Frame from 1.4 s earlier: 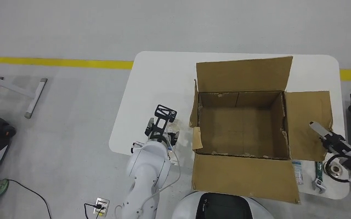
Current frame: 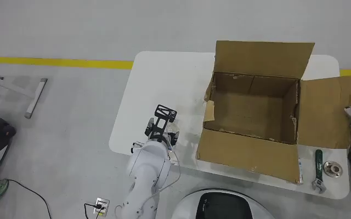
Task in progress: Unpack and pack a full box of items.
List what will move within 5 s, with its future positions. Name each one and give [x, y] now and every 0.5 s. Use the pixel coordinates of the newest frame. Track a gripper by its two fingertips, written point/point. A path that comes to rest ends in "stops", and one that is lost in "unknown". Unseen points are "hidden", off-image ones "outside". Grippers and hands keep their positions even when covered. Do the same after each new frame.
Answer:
robot's left gripper: [147, 122]/[179, 135] [134, 109]/[172, 119] [174, 76]/[201, 90] [219, 85]/[220, 85] [196, 85]/[196, 85] [186, 85]/[198, 93] [174, 82]/[206, 101] [169, 82]/[201, 99] [150, 88]/[188, 106] [143, 119]/[174, 136] [143, 120]/[174, 136]
robot's right gripper: [347, 106]/[343, 114] outside outside [350, 103]/outside [342, 104]/outside [336, 107]/[349, 121] [337, 108]/outside [335, 109]/[349, 121] [333, 106]/[348, 115] [326, 105]/[342, 114] [315, 96]/[336, 101]

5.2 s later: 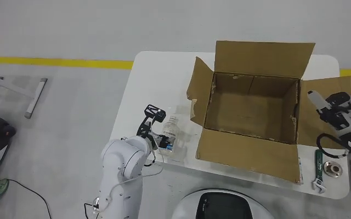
clear bottle with blue and white label: [171, 135] [170, 135] [169, 133] [163, 127] [154, 88] [190, 79] [214, 80] [225, 81] [239, 91] [244, 97] [244, 100]
robot's left gripper: [146, 126]/[175, 141] [152, 137]/[178, 147] [157, 140]/[175, 146] [154, 133]/[168, 138] [147, 95]/[165, 101] [183, 85]/[202, 97] [200, 86]/[219, 100] [226, 85]/[246, 99] [237, 102]/[255, 107] [235, 105]/[252, 108] [233, 110]/[252, 112]
robot's right gripper: [308, 94]/[333, 97] [306, 94]/[331, 98] [313, 90]/[334, 96] [321, 90]/[338, 96] [332, 94]/[349, 101] [334, 101]/outside [336, 100]/outside outside outside outside outside

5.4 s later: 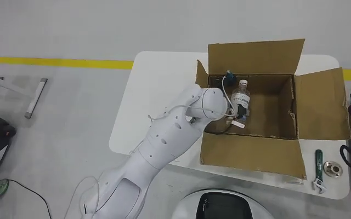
clear bottle with blue and white label: [240, 102] [231, 106] [228, 114] stops
robot's left gripper: [229, 112]/[248, 114] [218, 113]/[237, 115] [215, 105]/[251, 111] [216, 81]/[257, 92] [171, 85]/[211, 88] [156, 89]/[194, 88] stops
robot's right gripper: outside outside outside outside outside outside [325, 169]/[340, 171] [316, 165]/[337, 167] [314, 159]/[337, 163] [325, 167]/[346, 171] [311, 167]/[332, 171]

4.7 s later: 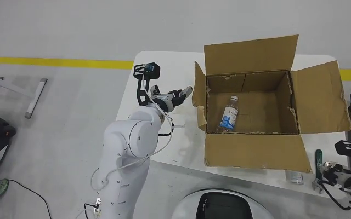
green-handled adjustable wrench: [319, 172] [319, 172] [317, 172] [315, 171] [313, 171] [312, 170] [332, 158] [341, 143] [332, 127] [313, 113] [262, 112]
robot's right gripper: [318, 167]/[337, 171] [311, 166]/[332, 170] [305, 168]/[327, 171] [305, 166]/[327, 169] [303, 164]/[324, 167] [307, 165]/[316, 166] [315, 160]/[316, 161] outside outside [307, 104]/[308, 104] [261, 108]/[262, 108]

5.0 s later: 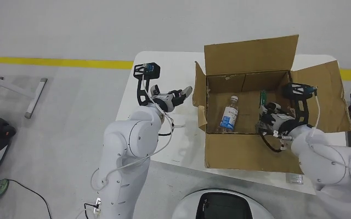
green-handled adjustable wrench: [262, 112] [256, 106] [250, 100] [245, 105] [240, 107] stops
robot's right gripper: [261, 108]/[262, 108] [253, 102]/[255, 103] [250, 95]/[251, 95] [237, 101]/[251, 103] [263, 96]/[276, 97] [342, 103]/[342, 103] outside outside [321, 164]/[341, 162] [280, 170]/[317, 167] [279, 164]/[312, 164]

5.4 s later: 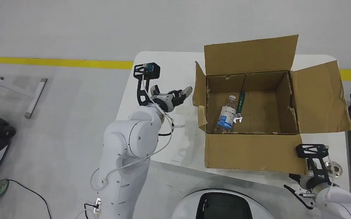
clear labelled plastic container: [295, 170] [295, 170] [295, 170] [295, 170] [295, 170] [295, 170] [295, 170] [299, 169] [302, 169] hidden hidden
robot's right gripper: [282, 164]/[309, 165] [282, 164]/[316, 166] [298, 164]/[326, 169] [290, 165]/[312, 167] [290, 164]/[312, 167] [293, 166]/[315, 170] [290, 164]/[312, 168] [291, 162]/[320, 168] [293, 163]/[312, 167] [305, 160]/[316, 164] outside

